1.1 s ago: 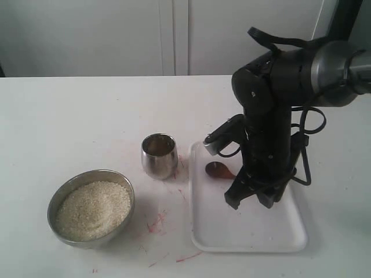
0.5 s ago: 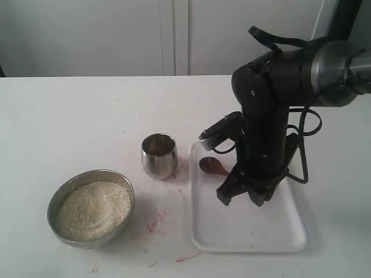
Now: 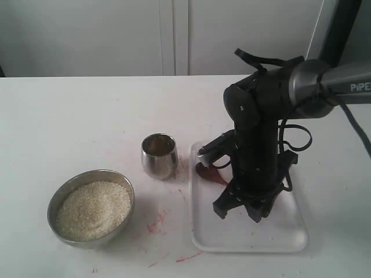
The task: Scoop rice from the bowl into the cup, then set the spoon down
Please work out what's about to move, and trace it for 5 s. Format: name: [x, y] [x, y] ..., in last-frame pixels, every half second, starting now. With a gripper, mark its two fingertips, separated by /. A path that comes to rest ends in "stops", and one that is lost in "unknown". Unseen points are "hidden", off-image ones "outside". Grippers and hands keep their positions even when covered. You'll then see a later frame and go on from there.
robot's right gripper: [256, 219]/[265, 213] [257, 222]/[266, 216] [254, 225]/[270, 213] [243, 171]/[243, 171] [248, 92]/[248, 92] [333, 52]/[333, 52] outside outside [366, 196]/[366, 196] [363, 198]/[364, 198] [352, 215]/[352, 215]

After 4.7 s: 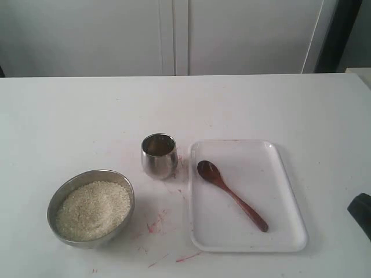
robot's right gripper: [358, 205]/[358, 205] [347, 224]/[347, 224] [346, 226]/[346, 226] [355, 219]/[355, 219] outside outside outside outside stops

